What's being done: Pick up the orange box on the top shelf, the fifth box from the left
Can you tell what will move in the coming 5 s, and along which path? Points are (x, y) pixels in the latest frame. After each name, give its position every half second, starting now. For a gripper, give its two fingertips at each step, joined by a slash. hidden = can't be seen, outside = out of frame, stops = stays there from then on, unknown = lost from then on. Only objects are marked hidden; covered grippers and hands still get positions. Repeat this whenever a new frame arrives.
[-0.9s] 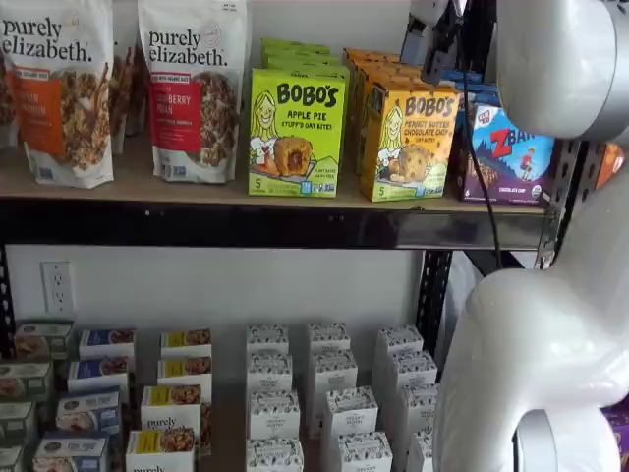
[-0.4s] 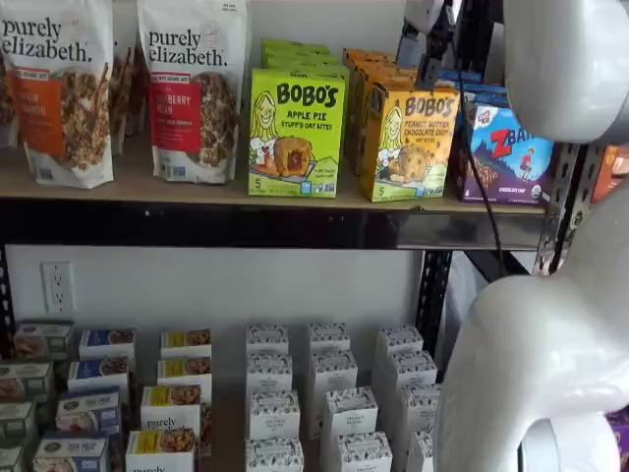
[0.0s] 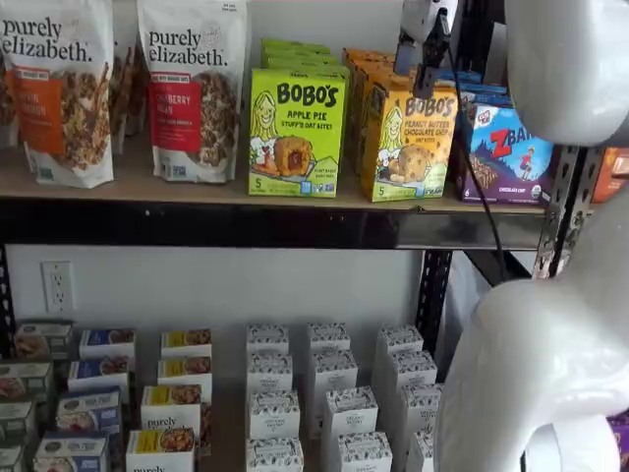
orange Bobo's oat bites box: (409, 141) (409, 141) (409, 141) (409, 141) (409, 141) (410, 141) (410, 141) (410, 140) (410, 139) (411, 136) (413, 123)
robot gripper: (422, 96)/(401, 74) (421, 106)/(400, 83) (423, 117)/(402, 92) (422, 125)/(403, 100) (424, 127)/(405, 104) (422, 130)/(410, 112) (419, 131)/(411, 117) (418, 131)/(411, 117) (418, 131)/(411, 117) (418, 128)/(412, 114) (421, 113)/(414, 100)

